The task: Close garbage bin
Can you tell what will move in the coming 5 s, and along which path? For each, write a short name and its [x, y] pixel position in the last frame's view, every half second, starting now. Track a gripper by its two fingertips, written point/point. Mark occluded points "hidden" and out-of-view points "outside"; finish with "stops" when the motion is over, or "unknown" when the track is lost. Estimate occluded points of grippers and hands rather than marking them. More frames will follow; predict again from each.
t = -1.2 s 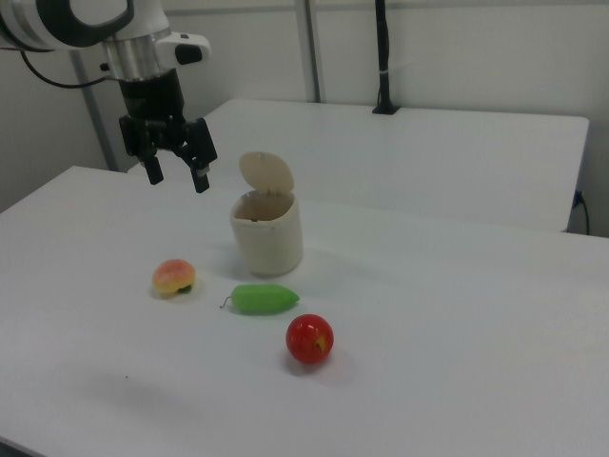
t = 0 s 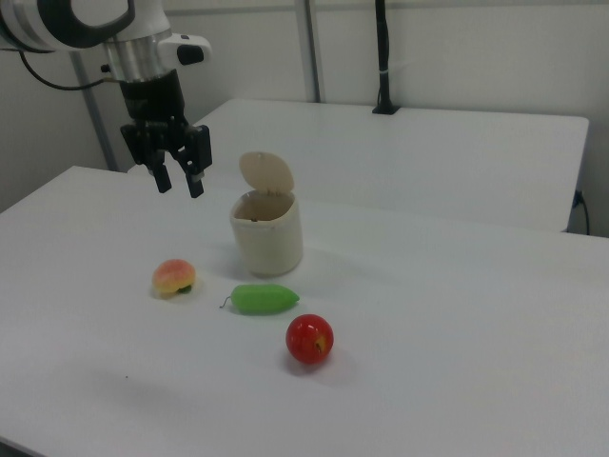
cream garbage bin lid: [266, 173] [266, 173] [266, 173] [266, 173] [266, 173] [266, 173] [266, 174] [265, 178] [265, 188] [264, 198] [264, 204]
black robot gripper: [166, 190]/[196, 196] [190, 183]/[208, 186] [215, 177]/[220, 177] [238, 143]/[242, 144] [254, 126]/[258, 127] [259, 134]/[263, 135] [261, 145]/[265, 146] [258, 161]/[261, 162] [257, 181]/[261, 182] [256, 200]/[260, 201] [255, 213]/[260, 214]

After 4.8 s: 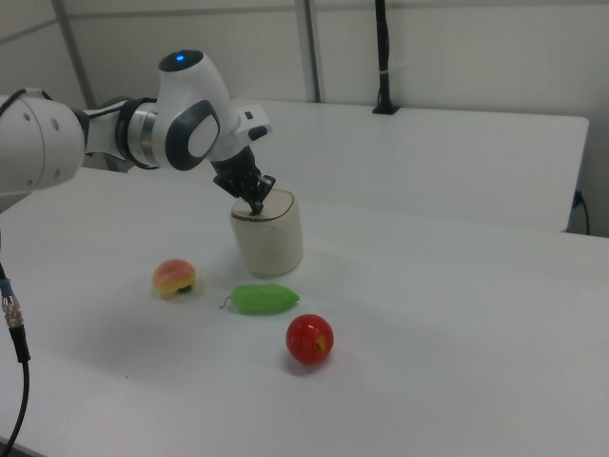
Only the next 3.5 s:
black robot gripper: [255, 212]/[260, 213] [255, 214]/[259, 215] [254, 216]/[259, 217] [252, 214]/[257, 215] [241, 200]/[245, 201] [220, 195]/[233, 197] [196, 194]/[221, 198] [173, 193]/[209, 198]

